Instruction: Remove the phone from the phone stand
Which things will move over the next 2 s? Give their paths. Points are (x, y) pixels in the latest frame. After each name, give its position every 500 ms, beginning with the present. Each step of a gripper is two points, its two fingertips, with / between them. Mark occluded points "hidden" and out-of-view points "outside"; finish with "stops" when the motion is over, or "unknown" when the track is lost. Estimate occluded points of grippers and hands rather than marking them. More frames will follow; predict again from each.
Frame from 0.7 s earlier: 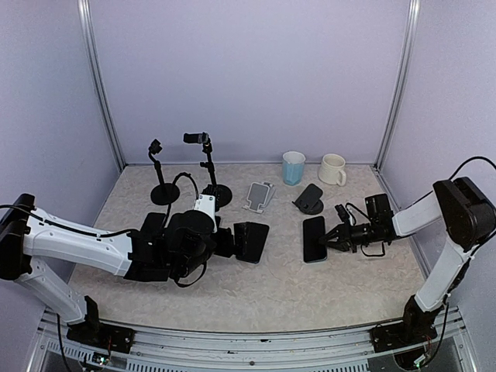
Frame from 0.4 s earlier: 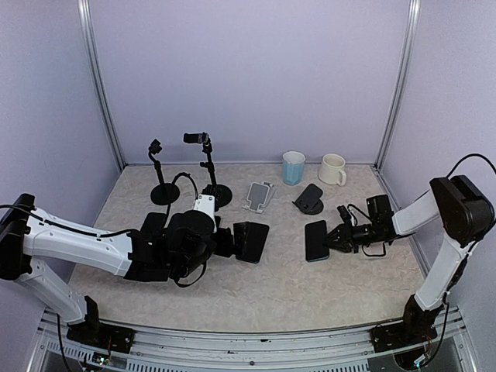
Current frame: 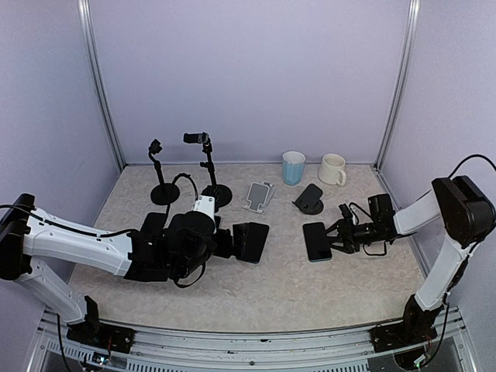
robot's left gripper: (213, 221)/(247, 226) (204, 216)/(237, 220) (174, 201)/(204, 197) (147, 205)/(175, 199) (146, 220)/(173, 214)
robot's right gripper: (322, 236)/(328, 244) (326, 216)/(336, 225) (331, 191)/(345, 191) (303, 211)/(319, 205) (293, 228)/(309, 222)

